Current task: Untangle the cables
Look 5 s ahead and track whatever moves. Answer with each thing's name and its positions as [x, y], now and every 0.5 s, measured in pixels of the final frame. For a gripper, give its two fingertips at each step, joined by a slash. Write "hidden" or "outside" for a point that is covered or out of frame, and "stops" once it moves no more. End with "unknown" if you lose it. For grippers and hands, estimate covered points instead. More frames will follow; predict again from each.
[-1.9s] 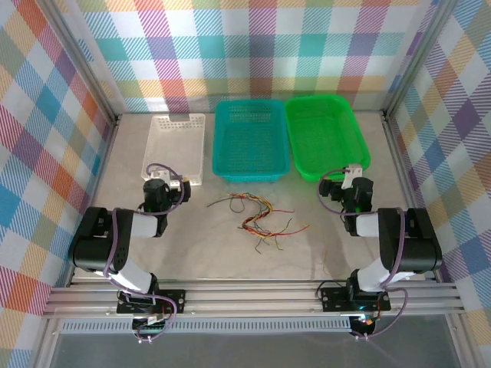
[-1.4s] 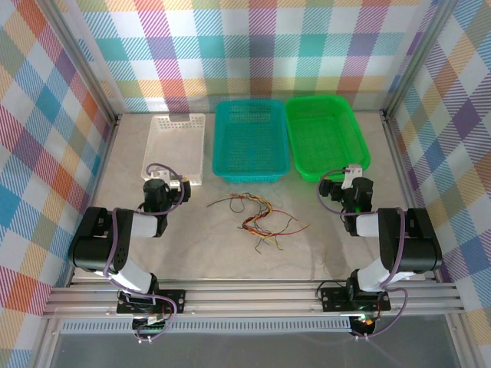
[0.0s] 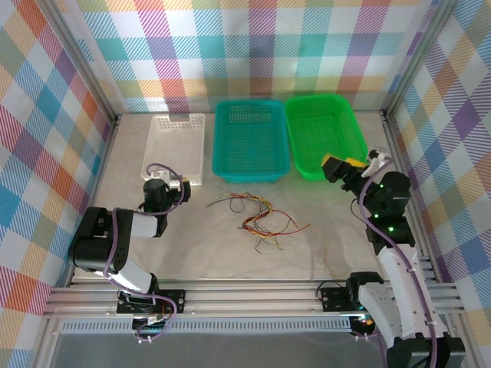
tangled red, yellow and black cables: [259, 219] [259, 219] [259, 219] [258, 216] [258, 214] [257, 213] [253, 214] [251, 205] [248, 199] [247, 198] [250, 201]
robot's left gripper: [157, 184]/[183, 182] [157, 184]/[183, 182] [154, 179]/[180, 177] [146, 176]/[173, 171] [135, 179]/[158, 163] [156, 195]/[175, 178] [179, 207]/[198, 194] [207, 210]/[224, 204] [233, 220]/[246, 220] [243, 219]/[250, 220] [248, 223]/[248, 223]
robot's right gripper: [326, 156]/[345, 159] [288, 188]/[312, 184] [266, 206]/[289, 197] [257, 209]/[277, 201] [262, 208]/[271, 205] [266, 204]/[267, 204] [257, 200]/[257, 199] [255, 189]/[255, 188] [253, 184]/[254, 184] [253, 183]/[254, 183] [258, 183]/[259, 183]

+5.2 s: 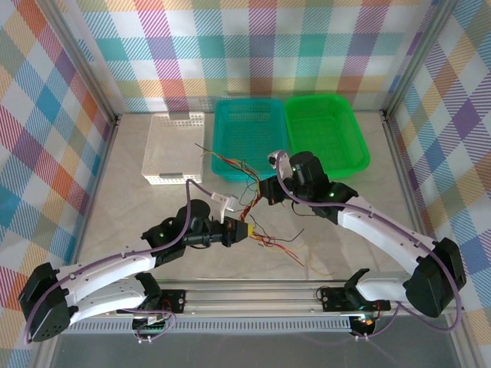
robot's left gripper: [251, 228]/[252, 229] [253, 236]/[254, 236] [245, 227]/[246, 227] [243, 223]/[243, 223] [247, 219]/[248, 219] [251, 221]/[251, 221] [246, 222]/[247, 222] [247, 221]/[248, 221] [250, 222]/[250, 222] [245, 224]/[249, 225] [235, 219]/[246, 224]
robot's right gripper: [259, 184]/[260, 184] [253, 187]/[260, 183] [276, 175]/[290, 170] [272, 199]/[279, 196] [251, 207]/[258, 205] [247, 196]/[254, 196] [249, 196]/[255, 195] [245, 199]/[251, 199] [244, 195]/[244, 195] [247, 195]/[248, 195] [251, 197]/[251, 196]

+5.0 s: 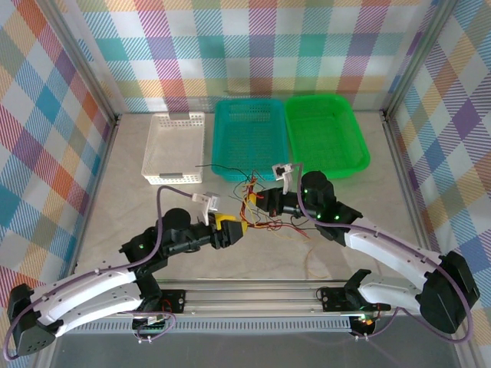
tangled red, yellow and black cables: [255, 205] [256, 208] [260, 211] [261, 213] [261, 214] [258, 214] [253, 212] [249, 210] [248, 211] [248, 205] [259, 209]
robot's left gripper: [235, 219]/[246, 224] [237, 215]/[247, 219] [248, 219]/[248, 219] [243, 221]/[244, 221] [247, 224]/[247, 224] [250, 225]/[250, 225] [241, 219]/[241, 219] [241, 220]/[241, 220] [241, 219]/[241, 219] [239, 217]/[239, 217] [236, 217]/[241, 217]
robot's right gripper: [251, 196]/[251, 196] [250, 201]/[250, 201] [249, 203]/[249, 202] [254, 202]/[264, 198] [251, 195]/[261, 192] [264, 187]/[265, 187] [260, 198]/[274, 190] [254, 222]/[264, 214] [243, 225]/[250, 220] [255, 215]/[255, 214] [274, 205]/[275, 205]

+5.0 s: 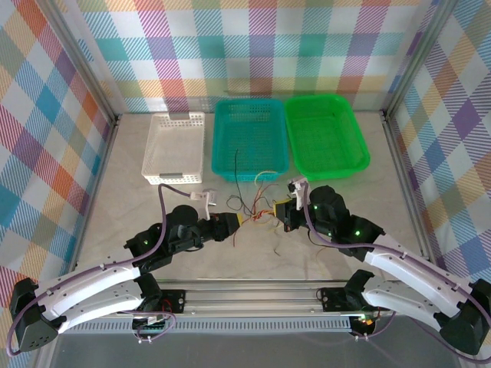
tangled red, yellow and black cables: [259, 209] [269, 227] [273, 234] [272, 229] [271, 222] [271, 223] [271, 218] [268, 216] [271, 214] stops
robot's left gripper: [236, 217]/[241, 217] [241, 222]/[252, 222] [251, 229]/[263, 231] [255, 230]/[266, 235] [261, 237]/[274, 245] [266, 237]/[281, 251] [265, 228]/[281, 242] [268, 238]/[268, 238] [258, 242]/[258, 242] [262, 231]/[275, 247] [260, 221]/[278, 238]
robot's right gripper: [274, 205]/[275, 205] [273, 196]/[274, 196] [271, 188]/[271, 188] [266, 183]/[266, 182] [265, 180]/[265, 180] [264, 178]/[264, 178] [264, 178]/[264, 177] [272, 172]/[272, 172] [283, 162]/[284, 162] [278, 162]/[279, 162] [275, 164]/[276, 164]

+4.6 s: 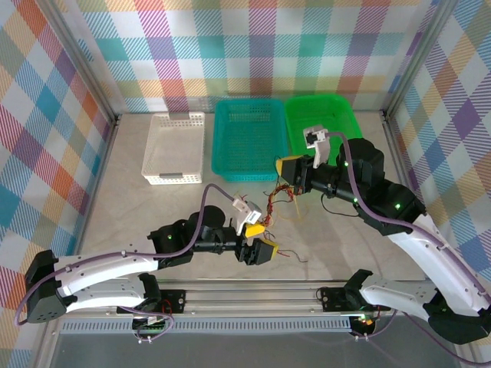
tangled red, yellow and black cables: [274, 212] [273, 212] [271, 212] [269, 215] [267, 219] [264, 224] stops
robot's left gripper: [265, 230]/[277, 247] [257, 218]/[276, 236] [262, 218]/[274, 229] [269, 230]/[269, 230] [267, 233]/[267, 233] stops
robot's right gripper: [278, 162]/[278, 162] [275, 164]/[276, 164] [274, 164]/[275, 164] [285, 161]/[286, 161] [268, 196]/[277, 192] [280, 198]/[291, 193] [279, 203]/[289, 196] [262, 211]/[269, 205] [260, 208]/[264, 205] [260, 214]/[265, 210] [261, 213]/[261, 213]

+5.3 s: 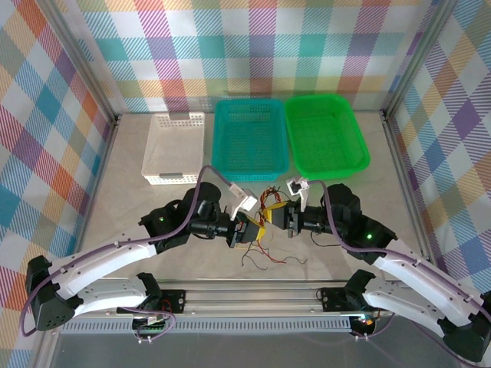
robot's left gripper: [263, 230]/[263, 230] [252, 232]/[253, 233] [256, 233]/[256, 233] [258, 234]/[258, 234] [253, 229]/[257, 236] [256, 234]/[258, 236] [250, 229]/[250, 229] [229, 213]/[229, 213] [251, 232]/[258, 242] [258, 236]/[268, 247] [264, 237]/[264, 237]
robot's right gripper: [266, 210]/[266, 210] [282, 206]/[282, 206] [262, 215]/[270, 206] [255, 211]/[255, 210] [259, 207]/[259, 207] [258, 209]/[258, 208] [265, 211]/[266, 210] [280, 213]/[281, 212] [274, 211]/[274, 211] [269, 209]/[269, 208] [267, 209]/[268, 209]

